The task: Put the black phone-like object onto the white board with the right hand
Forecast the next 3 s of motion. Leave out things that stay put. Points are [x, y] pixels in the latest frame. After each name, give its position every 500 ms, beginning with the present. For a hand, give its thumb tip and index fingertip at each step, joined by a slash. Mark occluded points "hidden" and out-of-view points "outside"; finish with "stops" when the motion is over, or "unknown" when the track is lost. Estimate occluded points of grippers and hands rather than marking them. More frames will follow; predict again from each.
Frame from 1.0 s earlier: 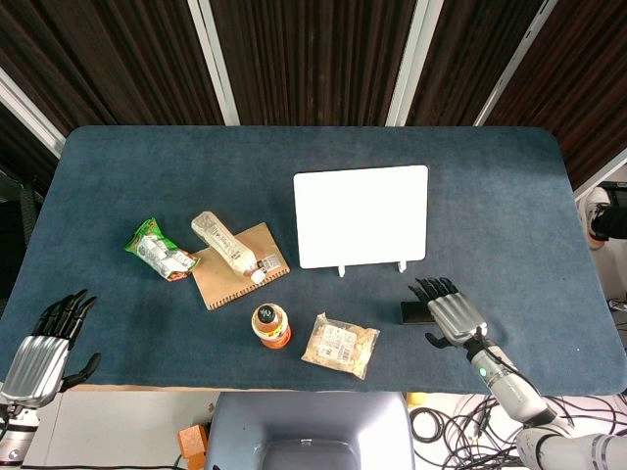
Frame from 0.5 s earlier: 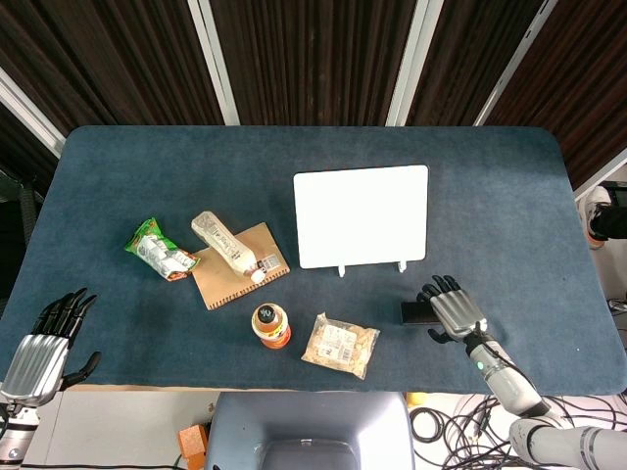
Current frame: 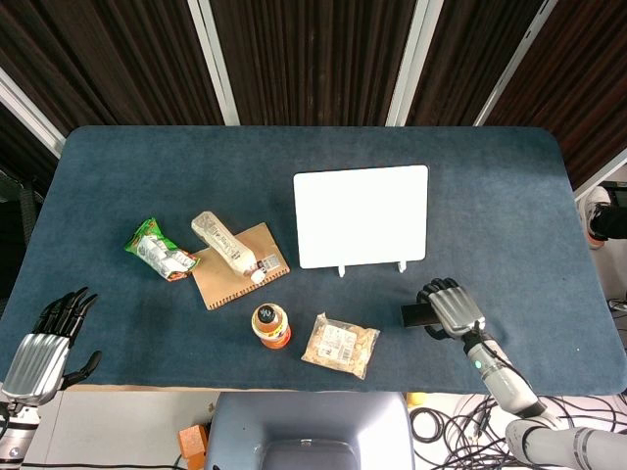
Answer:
black phone-like object: [424, 313] [408, 264] [391, 230] [378, 220] stops
right robot hand: [426, 326]/[418, 299] [408, 279]/[402, 250] [391, 244]/[382, 214] [378, 235]/[369, 204] [375, 234]/[364, 200] [379, 241]/[365, 192] [388, 266]/[373, 217]

